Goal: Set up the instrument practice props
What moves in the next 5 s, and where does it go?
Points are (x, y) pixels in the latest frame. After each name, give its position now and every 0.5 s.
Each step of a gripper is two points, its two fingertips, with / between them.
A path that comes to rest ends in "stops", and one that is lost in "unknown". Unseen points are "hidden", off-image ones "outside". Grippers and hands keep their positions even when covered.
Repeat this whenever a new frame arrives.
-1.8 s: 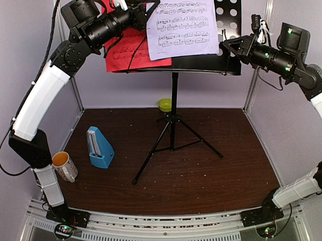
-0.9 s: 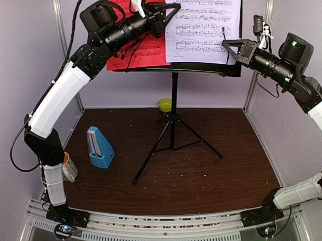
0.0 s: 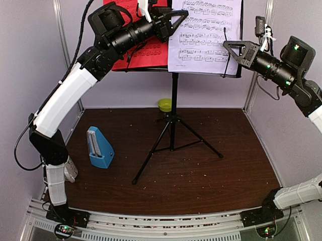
robot's left gripper: (182, 11)/(187, 14) (183, 12)/(186, 13) (185, 12)/(185, 13) (185, 13)/(187, 14) (174, 10)/(188, 18) outside/(175, 9) (149, 4)/(171, 15) (117, 30)/(139, 35) (93, 70)/(114, 68) (77, 119)/(98, 116) (88, 131)/(107, 133)
robot's right gripper: (225, 43)/(225, 43) (226, 44)/(226, 44) (226, 44)/(226, 44) (225, 43)/(225, 43) (226, 44)/(226, 44) (226, 44)/(227, 44) (229, 40)/(233, 44) (247, 36)/(255, 42) (253, 67)/(263, 73) (246, 107)/(257, 110) (236, 115)/(248, 117)

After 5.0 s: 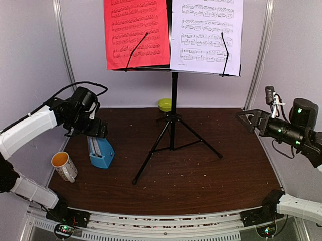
blue metronome: (100, 149) (100, 149) (103, 149) (128, 145) (175, 165) (184, 168) (189, 170) stops
robot's left gripper: (88, 131)/(107, 133) (93, 135)/(106, 138) (94, 137)/(104, 140) (113, 124)/(122, 130) (171, 142)/(179, 151) (185, 148)/(194, 157) (187, 150)/(197, 157) (186, 145)/(207, 155) (157, 125)/(179, 131) (141, 127)/(162, 131) (134, 125)/(155, 129)
robot's right gripper: (236, 115)/(248, 117) (227, 118)/(240, 123) (225, 120)/(237, 123) (221, 123)/(233, 125) (222, 125)/(233, 127) (222, 131)/(234, 134) (223, 136)/(234, 139) (225, 137)/(237, 140) (210, 147)/(224, 144) (191, 166)/(206, 154) (184, 167)/(196, 155)

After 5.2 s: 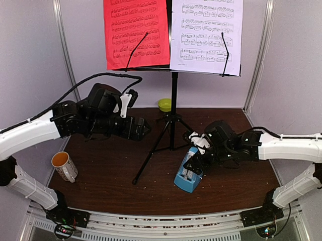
blue metronome: (190, 171) (193, 168) (198, 163) (205, 156) (205, 153) (204, 149) (203, 150) (202, 151) (194, 159) (181, 171) (173, 180)
robot's left gripper: (130, 124)/(150, 129) (132, 132)/(148, 140) (151, 149)/(155, 169) (158, 147)/(160, 172) (177, 147)/(183, 175) (184, 149)/(190, 176) (184, 153)/(189, 175) (183, 155)/(187, 174) (168, 139)/(176, 166) (156, 143)/(166, 169) (146, 149)/(158, 171)
robot's right gripper: (184, 167)/(194, 156) (188, 170)/(194, 158) (201, 160)/(202, 142) (215, 156)/(214, 133) (208, 152)/(209, 130) (206, 147)/(208, 125) (205, 147)/(207, 126) (204, 148)/(206, 127) (192, 155)/(194, 136) (174, 172)/(177, 156) (162, 176)/(165, 161)

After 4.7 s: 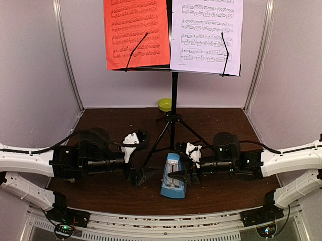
blue metronome: (174, 177) (173, 182) (172, 185) (172, 186) (174, 187) (167, 186) (158, 172) (149, 162) (145, 162) (145, 165) (145, 166)
robot's left gripper: (149, 146)/(160, 169) (146, 150)/(157, 173) (155, 158)/(163, 182) (170, 166)/(174, 190) (180, 169)/(179, 191) (179, 173)/(177, 188) (164, 146)/(164, 163) (158, 142)/(159, 159) (155, 143)/(156, 160) (156, 147)/(156, 165) (157, 148)/(156, 166)
robot's right gripper: (168, 175)/(172, 159) (163, 179)/(165, 164) (166, 181)/(170, 160) (190, 171)/(197, 147) (207, 174)/(215, 155) (205, 178)/(214, 161) (198, 175)/(204, 164) (181, 177)/(185, 168) (165, 172)/(169, 164) (162, 172)/(165, 166) (162, 173)/(165, 168)

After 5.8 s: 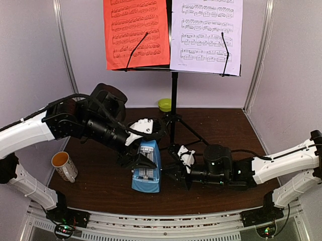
blue metronome: (146, 168) (147, 165) (147, 162) (151, 160) (164, 165) (172, 170) (174, 173) (175, 175) (175, 175) (173, 175) (171, 175)
robot's left gripper: (157, 148)/(155, 167) (156, 150)/(154, 169) (158, 149)/(153, 171) (165, 150)/(159, 172) (174, 148)/(172, 167) (188, 162)/(186, 177) (190, 163)/(186, 177) (188, 153)/(182, 176) (149, 121)/(164, 137) (117, 132)/(137, 136) (150, 157)/(165, 170)
robot's right gripper: (162, 171)/(164, 168) (163, 170)/(163, 170) (163, 163)/(163, 163) (166, 160)/(166, 160) (183, 168)/(188, 165) (202, 167)/(209, 164) (204, 169)/(213, 165) (203, 173)/(211, 168) (194, 186)/(197, 182) (177, 192)/(179, 190) (183, 178)/(187, 172)

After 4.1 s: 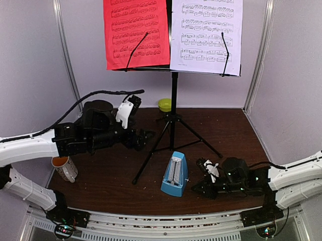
robot's left gripper: (136, 122)/(155, 133) (121, 137)/(140, 142) (155, 158)/(170, 170) (167, 155)/(182, 166) (171, 156)/(179, 163) (178, 159)/(185, 172) (177, 159)/(184, 172) (175, 160)/(181, 170) (176, 161)/(180, 169) (175, 162)/(180, 170) (173, 164)/(177, 173)
robot's right gripper: (192, 188)/(194, 185) (171, 191)/(174, 189) (191, 165)/(197, 158) (190, 145)/(200, 142) (190, 145)/(199, 143) (186, 152)/(195, 150) (184, 157)/(192, 156) (182, 160)/(190, 159) stops

